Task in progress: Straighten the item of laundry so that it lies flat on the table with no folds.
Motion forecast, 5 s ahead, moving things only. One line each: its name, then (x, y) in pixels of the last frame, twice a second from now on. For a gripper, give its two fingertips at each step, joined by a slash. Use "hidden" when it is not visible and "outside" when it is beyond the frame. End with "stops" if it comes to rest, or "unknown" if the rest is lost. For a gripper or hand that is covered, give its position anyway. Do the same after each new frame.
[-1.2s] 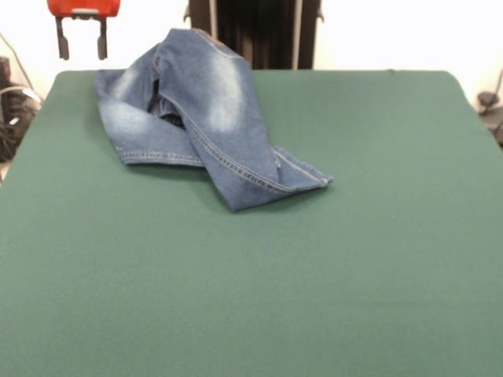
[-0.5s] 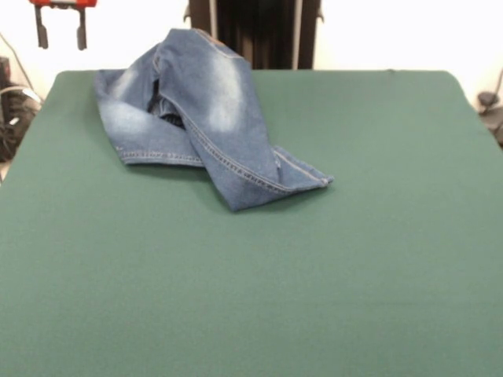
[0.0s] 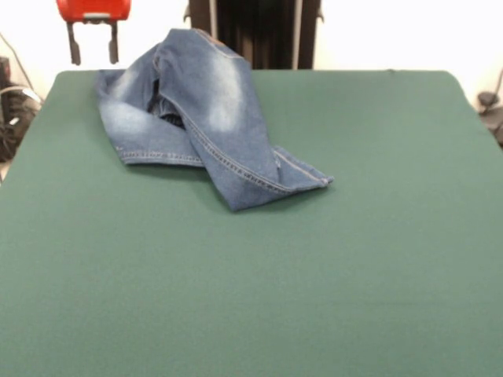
red and black robot gripper: (77, 64)/(114, 62) (102, 83)/(138, 79) (110, 98)/(147, 95) (110, 114)/(147, 110) (110, 128)/(147, 125) (119, 138)/(154, 133) (118, 137)/(150, 133) (127, 135)/(140, 134) (124, 137)/(136, 137) stops

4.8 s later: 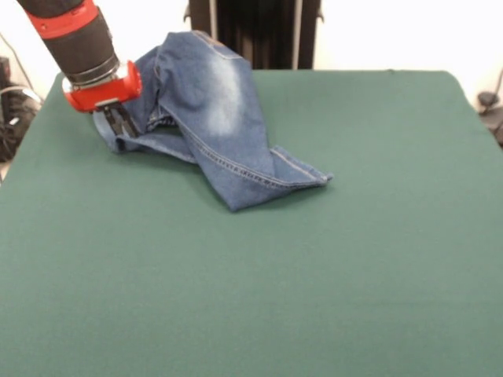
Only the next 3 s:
red and black robot gripper: (120, 136)/(134, 136) (125, 139)/(139, 138) (128, 144)/(142, 141) (124, 144)/(137, 140) (117, 144)/(132, 140) stops

